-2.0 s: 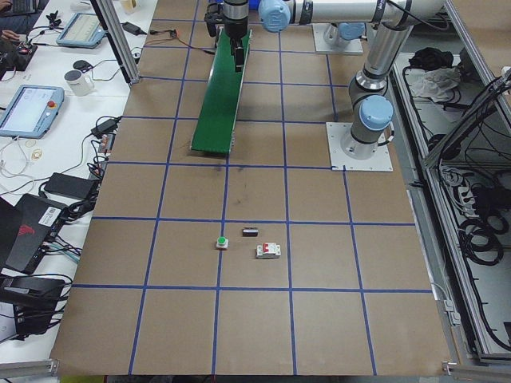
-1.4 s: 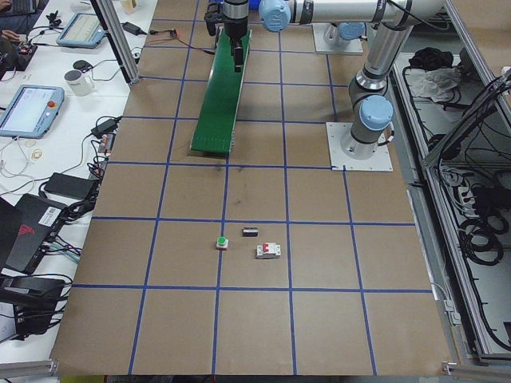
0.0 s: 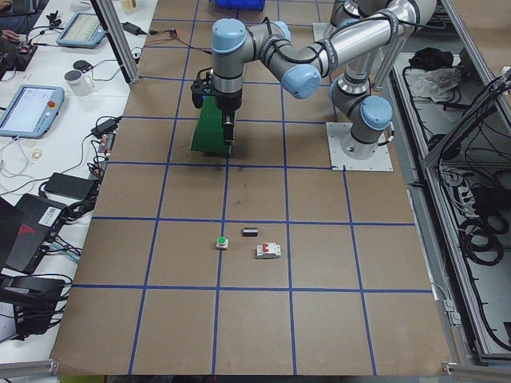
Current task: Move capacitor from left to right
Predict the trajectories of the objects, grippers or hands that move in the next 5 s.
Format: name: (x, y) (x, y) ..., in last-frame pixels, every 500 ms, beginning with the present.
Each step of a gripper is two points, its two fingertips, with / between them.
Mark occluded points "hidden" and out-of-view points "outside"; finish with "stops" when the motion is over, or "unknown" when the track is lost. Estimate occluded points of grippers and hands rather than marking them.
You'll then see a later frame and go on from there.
dark cylindrical capacitor: (250, 232) (250, 232) (250, 232) (250, 232) (250, 232) (250, 232) (250, 232) (250, 232) (251, 231) (236, 199) (220, 161)
robot's left gripper: (228, 144)/(228, 125) (235, 195)/(234, 172) (241, 220)/(242, 198) (243, 233)/(246, 210) (245, 236)/(249, 214) (247, 238)/(250, 216) (248, 239)/(251, 217) (248, 238)/(251, 219) (250, 234)/(251, 226) (243, 217)/(244, 209) (218, 168)/(219, 161)

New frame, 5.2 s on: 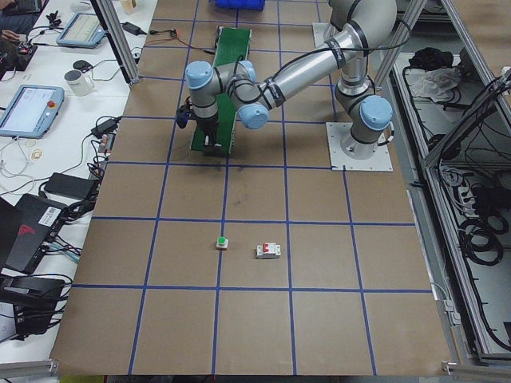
dark cylindrical capacitor: (213, 147) (212, 141) (210, 136) (208, 131) (206, 130) (206, 127) (208, 120) (209, 113) (211, 105) (213, 98) (214, 91)
robot's left gripper: (213, 152)/(215, 146) (211, 138)/(213, 132) (211, 137)/(212, 131) (208, 136)/(210, 130) (204, 135)/(206, 128) (204, 130)/(205, 118) (212, 111)/(213, 96) (231, 82)/(230, 67) (235, 61)/(236, 46) (231, 56)/(232, 41) (231, 53)/(232, 37)
robot's right gripper: outside outside outside outside outside outside outside (242, 2)/outside (232, 13)/(231, 4) (222, 24)/(221, 16) (228, 35)/(228, 28)

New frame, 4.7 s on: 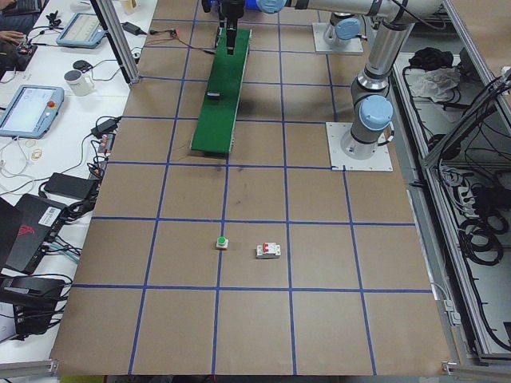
dark cylindrical capacitor: (213, 95) (215, 89) (216, 83) (218, 76) (220, 70) (221, 65) (222, 59) (223, 53) (225, 48) (226, 43) (228, 38)
robot's right gripper: (222, 28)/(222, 20) (231, 37)/(231, 30) stops

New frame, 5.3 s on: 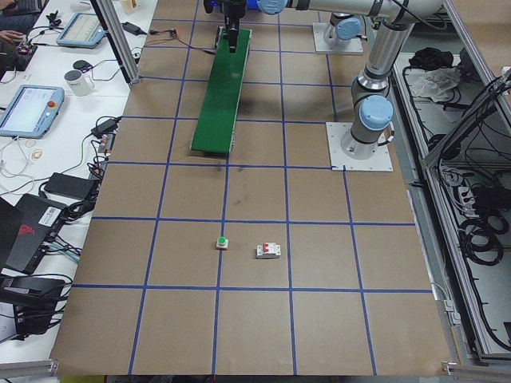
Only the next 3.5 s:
robot's right gripper: (230, 40)/(230, 35) (229, 28)/(229, 25) outside outside outside outside outside outside

